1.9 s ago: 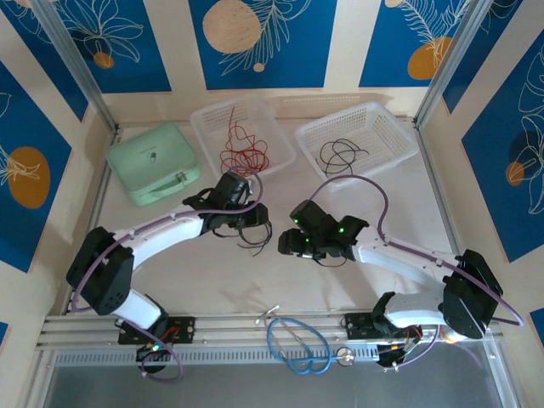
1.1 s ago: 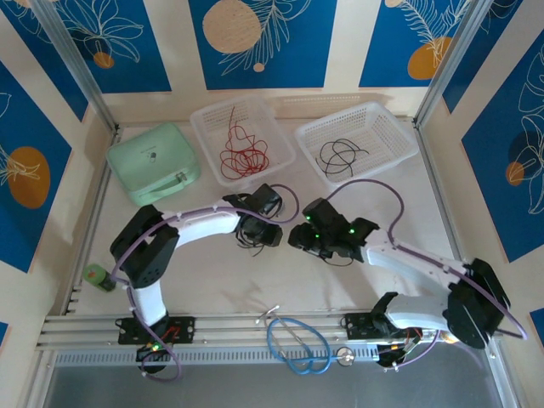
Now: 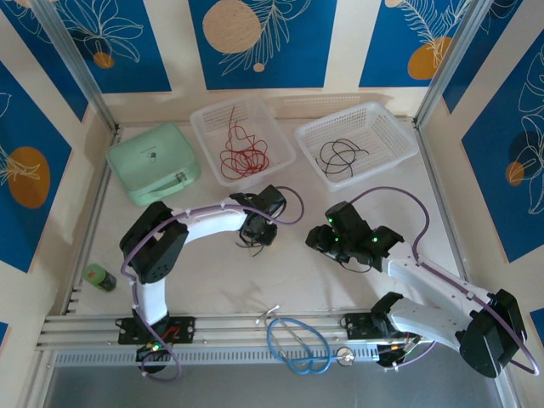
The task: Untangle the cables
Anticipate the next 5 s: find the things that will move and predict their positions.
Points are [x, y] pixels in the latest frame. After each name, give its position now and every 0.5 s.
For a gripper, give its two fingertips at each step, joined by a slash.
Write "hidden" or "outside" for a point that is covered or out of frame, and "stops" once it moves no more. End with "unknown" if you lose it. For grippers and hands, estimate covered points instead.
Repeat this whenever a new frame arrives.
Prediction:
black cable: [255, 235] [255, 235] [255, 235] [257, 223] [258, 211] [255, 204] [247, 185] [247, 160] [261, 155] [270, 149] [280, 144]
black cable: [254, 239] [254, 239] [254, 239] [253, 235] [252, 230] [246, 227] [236, 216] [241, 208] [266, 215] [275, 208] [285, 202]
robot's left gripper: [262, 236]/[268, 239] [265, 234]/[268, 236] [266, 233]/[266, 233] [263, 189]/[263, 189] [257, 174]/[257, 174] [258, 171]/[258, 171] [259, 161]/[259, 161] [247, 121]/[247, 121] [258, 121]/[258, 121] [276, 124]/[276, 124] [283, 126]/[283, 126]
robot's right gripper: [312, 240]/[324, 247] [312, 241]/[325, 247] [313, 240]/[326, 247] [280, 242]/[294, 246] [264, 229]/[278, 235] [255, 239]/[270, 234] [236, 232]/[243, 229] [245, 237]/[245, 237] [275, 245]/[290, 247] [264, 232]/[286, 242] [261, 196]/[289, 200]

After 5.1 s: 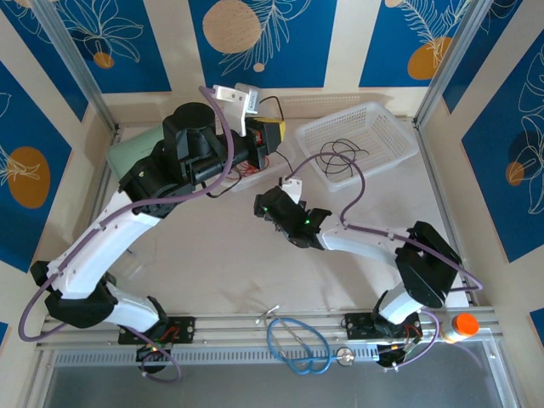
black cable: [281, 143] [253, 140] [225, 137] [197, 134] [227, 141] [256, 147] [286, 153] [314, 153] [342, 154] stops
black cable: [286, 201] [298, 207] [310, 212] [321, 218] [335, 226] [348, 234] [361, 242] [354, 249] [347, 255] [346, 256] [362, 225]
robot's left gripper: [284, 125]/[284, 125] [284, 125]/[284, 125] [278, 120]/[278, 120] [177, 105]/[177, 105] [120, 115]/[120, 115] [127, 116]/[127, 116] [280, 116]/[280, 116] [335, 103]/[335, 103] [350, 122]/[350, 122] [332, 146]/[345, 154] [317, 132]/[336, 147]
robot's right gripper: [265, 199]/[291, 202] [282, 212]/[300, 217] [301, 223]/[302, 223] [388, 224]/[389, 224] [413, 238]/[413, 239] [402, 231]/[402, 231] [375, 236]/[375, 236] [357, 248]/[358, 248] [358, 252]/[358, 253] [359, 245]/[360, 246] [374, 206]/[374, 207]

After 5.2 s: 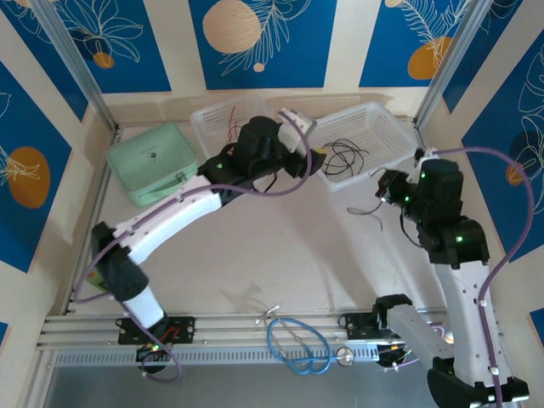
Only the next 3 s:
black cable: [372, 205] [377, 143] [361, 143] [353, 154] [349, 160] stops
robot's left gripper: [301, 134]/[322, 151] [249, 186]/[271, 202] [227, 189]/[252, 204] [207, 188]/[240, 205] [143, 195]/[179, 193] [155, 213]/[185, 213] [157, 190]/[186, 191]
robot's right gripper: [387, 176]/[387, 176] [403, 106]/[404, 107] [377, 107]/[377, 108] [358, 126]/[375, 137] [374, 156]/[397, 166] [357, 202]/[381, 205] [344, 187]/[371, 187]

